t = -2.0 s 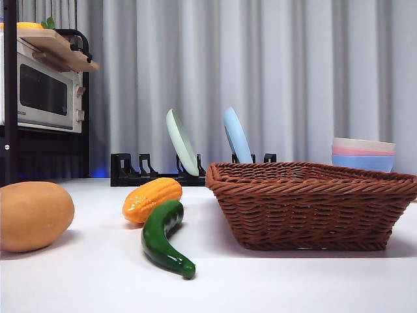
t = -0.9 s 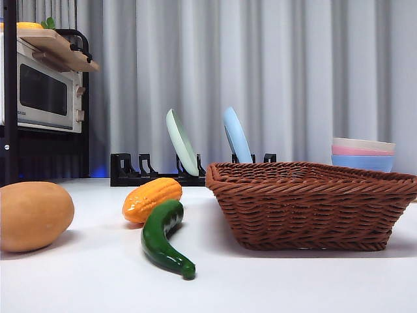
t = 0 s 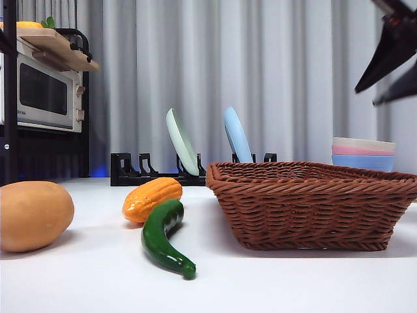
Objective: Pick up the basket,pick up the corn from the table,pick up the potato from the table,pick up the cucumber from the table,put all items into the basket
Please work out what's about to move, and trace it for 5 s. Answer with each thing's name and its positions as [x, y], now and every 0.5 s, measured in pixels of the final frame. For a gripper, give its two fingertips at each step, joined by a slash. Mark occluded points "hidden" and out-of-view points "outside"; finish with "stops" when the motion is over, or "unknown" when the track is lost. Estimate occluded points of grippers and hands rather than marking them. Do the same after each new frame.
brown wicker basket: [313, 205] [313, 205] [317, 205] [322, 149] [335, 70] [343, 65] [341, 107] [298, 117] stops
orange-yellow corn cob: [152, 200] [152, 200] [152, 200] [152, 200] [152, 200] [149, 197] [151, 53] [257, 40] [288, 102] [313, 106] [313, 106]
left gripper: [12, 53]/[16, 54] [34, 49]/[38, 48] [34, 51]/[38, 49] [70, 101]/[106, 74] [134, 176]/[173, 168] [135, 194]/[173, 196] [130, 51]/[172, 49] [228, 32]/[284, 25] [222, 76]/[293, 59] outside [0, 72]/[47, 72]
right gripper: [356, 91]/[373, 103] [334, 138]/[370, 160] [335, 181]/[349, 183] [338, 124]/[349, 125] [361, 45]/[370, 47] [373, 39]/[381, 41] [364, 80]/[373, 81] [317, 92]/[327, 92] stops

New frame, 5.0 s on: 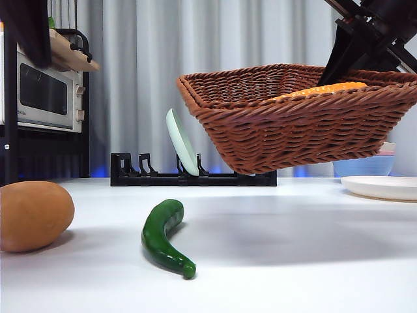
brown wicker basket: [298, 117] [298, 119] [298, 119] [297, 116] [293, 115] [293, 115] [295, 112] [306, 99] [319, 89] [322, 73] [322, 78]
orange-yellow corn cob: [313, 106] [315, 106] [315, 106] [311, 106] [306, 104] [306, 104] [306, 104] [312, 98] [325, 87] [330, 71] [335, 71]
tan potato: [31, 217] [31, 217] [29, 217] hidden [233, 50] [234, 89] [240, 96] [255, 88] [271, 79] [274, 62] [273, 65]
green cucumber: [161, 237] [161, 237] [161, 237] [161, 237] [161, 237] [161, 237] [161, 237] [161, 237] [159, 236] [146, 208] [121, 110]
left gripper: [0, 68]/[46, 68] [0, 164]/[68, 167] [1, 218]/[70, 226] outside [214, 55]/[270, 37] [214, 78]/[276, 67] outside [99, 115]/[165, 92] [127, 220]/[189, 227] [147, 201]/[170, 202] [140, 117]/[173, 119]
right gripper: [317, 91]/[327, 91] [317, 91]/[328, 92] [317, 91]/[328, 92] [314, 89]/[325, 90] [310, 87]/[321, 89] [310, 87]/[320, 89] [312, 85]/[322, 86] [328, 77]/[338, 78] [346, 68]/[355, 70] [351, 51]/[360, 53] [352, 53]/[361, 55]

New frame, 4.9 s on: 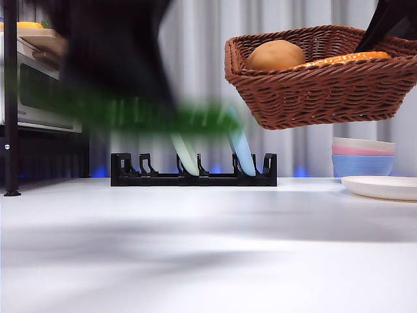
brown wicker basket: [324, 77] [315, 82] [287, 78] [266, 134] [254, 201] [257, 205] stops
orange-yellow corn cob: [336, 71] [330, 69] [305, 60] [276, 118] [260, 186] [266, 194] stops
tan potato: [276, 65] [260, 66] [222, 55] [211, 120] [205, 186] [208, 188] stops
green cucumber: [121, 110] hidden [254, 31] [248, 116] hidden hidden hidden hidden hidden hidden hidden
left gripper: [140, 117]/[173, 119] outside [240, 31]/[259, 23] outside outside outside outside [38, 45]/[43, 40] [37, 48]/[42, 43] outside outside
right gripper: [354, 53]/[364, 55] [341, 52]/[351, 54] [312, 45]/[322, 46] [294, 103]/[305, 104] [292, 157]/[306, 161] [297, 94]/[334, 115] outside [401, 1]/[405, 5] stops

